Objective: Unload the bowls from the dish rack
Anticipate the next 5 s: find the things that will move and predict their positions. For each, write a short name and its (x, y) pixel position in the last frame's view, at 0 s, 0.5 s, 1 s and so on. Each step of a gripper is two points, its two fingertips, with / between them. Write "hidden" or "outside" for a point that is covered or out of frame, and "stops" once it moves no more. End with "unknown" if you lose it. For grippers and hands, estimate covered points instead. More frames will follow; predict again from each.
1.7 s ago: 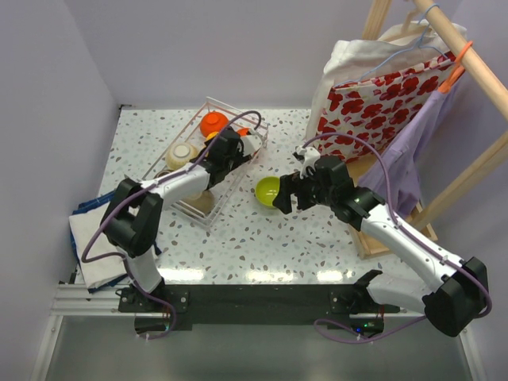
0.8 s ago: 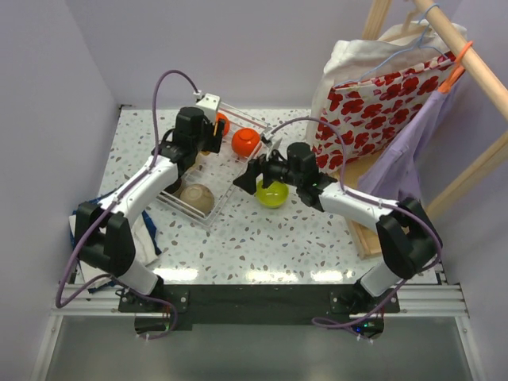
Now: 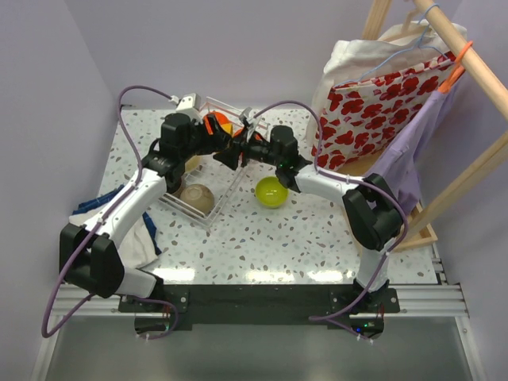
yellow bowl: (224, 137) (231, 141) (250, 156) (273, 176) (276, 186) (273, 189) stops
robot's left gripper: (211, 138)/(229, 136) (212, 138)/(230, 135) (184, 129)/(213, 134) (159, 155)/(191, 157) (156, 153)/(189, 154) (155, 153)/(187, 154) (155, 153)/(188, 154) (157, 152)/(189, 154) (158, 153)/(191, 155) (175, 154)/(206, 158) (205, 137)/(231, 138)
robot's right gripper: (214, 156)/(221, 146) (220, 154)/(221, 153) (244, 170)/(245, 170) (271, 189)/(272, 188) (268, 196)/(269, 196) (267, 202)/(268, 199) (266, 204)/(270, 195) (258, 203)/(263, 193) (258, 208)/(264, 199) (257, 199)/(268, 185) (271, 203)/(293, 182)

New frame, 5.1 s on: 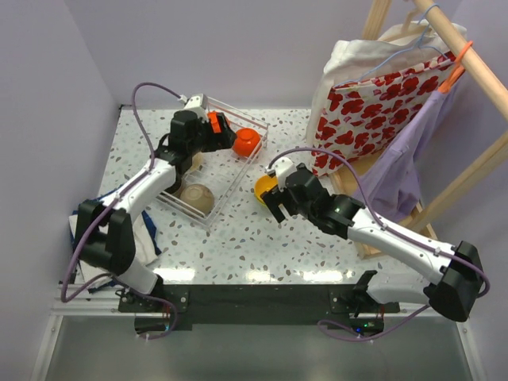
robot's left gripper: (212, 138)/(236, 136) (222, 144)/(240, 135) (226, 146)/(242, 136) (229, 146)/(244, 135) (227, 144)/(243, 133) (230, 135)/(246, 126) (231, 140)/(248, 132) (234, 141)/(249, 133) (235, 142)/(247, 130) (239, 143)/(249, 131) (239, 145)/(248, 131)
robot's right gripper: (273, 204)/(296, 185) (275, 208)/(299, 189) (275, 208)/(298, 189) (273, 211)/(296, 192) (272, 212)/(294, 193) (272, 212)/(294, 193) (271, 214)/(293, 194) stops

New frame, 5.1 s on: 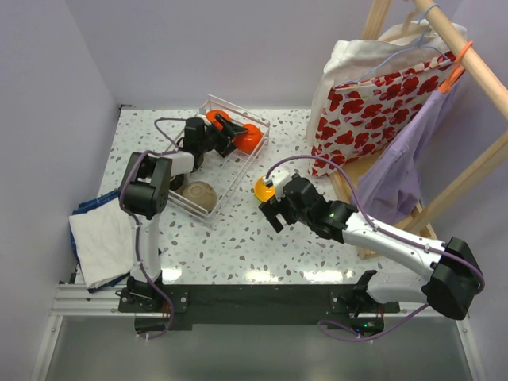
orange bowl: (248, 138) (247, 138) (247, 138) (245, 137) (241, 133) (242, 132) (243, 127) (245, 123) (255, 139) (267, 166) (272, 181)
robot's left gripper: (239, 144)/(247, 130) (239, 144)/(245, 130) (239, 143)/(245, 130) (235, 129)/(240, 123) (232, 128)/(239, 123) (220, 124)/(232, 121) (226, 136)/(235, 135) (228, 128)/(229, 128) (242, 127)/(244, 127) (257, 171)/(259, 172) (263, 171)/(265, 172)
robot's right gripper: (270, 216)/(291, 197) (270, 217)/(291, 198) (270, 217)/(291, 198) (271, 217)/(292, 197) (271, 217)/(292, 197) (271, 217)/(292, 197) (271, 218)/(291, 198) (271, 216)/(292, 197) (285, 208)/(310, 192) (299, 203)/(328, 191) (298, 204)/(327, 192)

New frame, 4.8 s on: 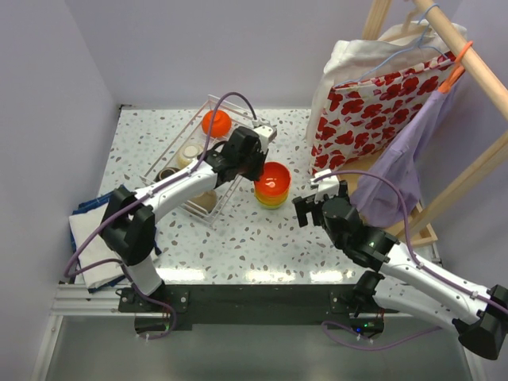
cream bowl: (192, 157) (192, 157) (192, 157) (192, 157) (192, 157) hidden hidden (192, 157) (192, 157) (192, 157) (196, 148)
robot's left gripper: (261, 171)/(263, 172) (261, 177)/(262, 177) (261, 178)/(263, 179) (256, 171)/(268, 176) (245, 156)/(261, 163) (207, 148)/(232, 158) (195, 148)/(219, 158) (195, 144)/(216, 157) (193, 149)/(212, 163) (192, 149)/(207, 160) (197, 148)/(211, 158)
robot's right gripper: (298, 204)/(327, 192) (298, 204)/(327, 193) (298, 205)/(326, 193) (297, 205)/(325, 193) (297, 206)/(325, 194) (293, 208)/(320, 195) stops

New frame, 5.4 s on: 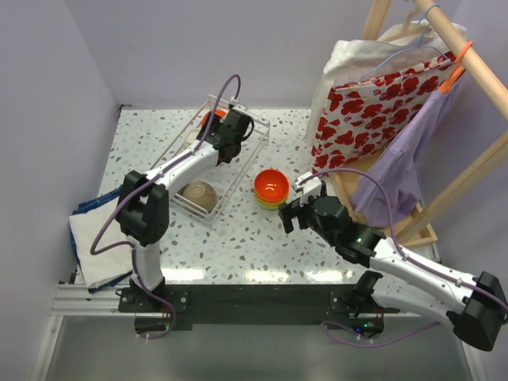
cream bowl: (199, 141) (210, 148) (223, 153) (232, 147) (237, 145) (258, 161) (286, 183) (313, 205) (315, 209) stops
robot's left gripper: (199, 136)/(216, 144) (202, 134)/(223, 137) (215, 148)/(233, 146) (221, 143)/(237, 142) (225, 145)/(240, 144) (212, 134)/(236, 136) (180, 142)/(209, 146) (179, 143)/(208, 148) stops
robot's right gripper: (279, 212)/(303, 197) (251, 205)/(272, 186) (225, 183)/(243, 163) (215, 171)/(230, 154) (226, 160)/(227, 160) (248, 176)/(249, 175) (289, 205)/(290, 204) (306, 214)/(307, 214) (308, 218)/(309, 217) (302, 223)/(313, 211) (293, 206)/(315, 188)

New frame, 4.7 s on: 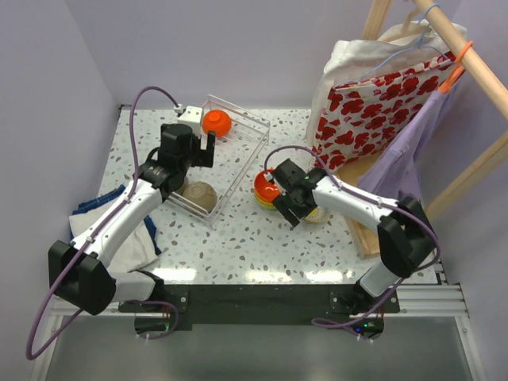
robot's left gripper: (180, 145)/(209, 150) (185, 146)/(213, 154) (196, 132)/(218, 147) (208, 117)/(223, 137) (216, 116)/(227, 137) (217, 112)/(228, 132) (217, 116)/(226, 132) (212, 115)/(222, 129) (210, 113)/(223, 126) (208, 117)/(226, 126) (205, 130)/(224, 134)
robot's right gripper: (297, 221)/(314, 205) (293, 203)/(317, 185) (291, 204)/(315, 186) (288, 207)/(310, 188) (287, 205)/(309, 186) (287, 207)/(309, 188) (285, 208)/(307, 188) (285, 207)/(307, 188) (281, 205)/(303, 186) (270, 201)/(291, 182) (247, 191)/(264, 173)

